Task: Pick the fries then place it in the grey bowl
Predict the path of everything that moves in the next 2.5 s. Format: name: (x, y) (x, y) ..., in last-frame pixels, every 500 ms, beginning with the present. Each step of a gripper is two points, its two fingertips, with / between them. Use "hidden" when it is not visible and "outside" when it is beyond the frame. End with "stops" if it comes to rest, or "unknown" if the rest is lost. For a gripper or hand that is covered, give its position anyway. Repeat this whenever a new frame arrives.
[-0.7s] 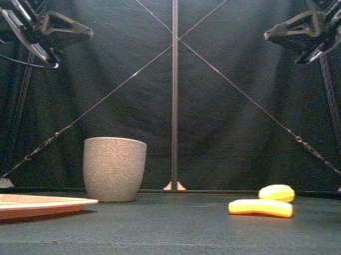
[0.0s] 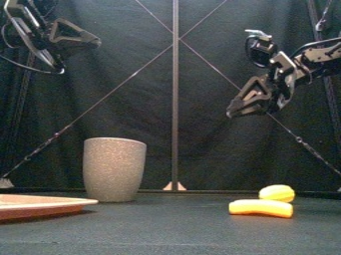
yellow toy fries: (261, 208) (261, 208) (261, 208) (261, 208) (261, 208) (249, 209)
left gripper: (100, 42)/(98, 45) (100, 41)/(98, 45) (101, 42)/(99, 45) (100, 46)/(98, 49) (102, 48)/(100, 52) (101, 49)/(99, 52)
right gripper: (228, 112)/(229, 116) (245, 126)/(245, 134) (323, 160)/(314, 152) (292, 164)/(288, 158) (268, 195)/(272, 192) (253, 201)/(267, 201)

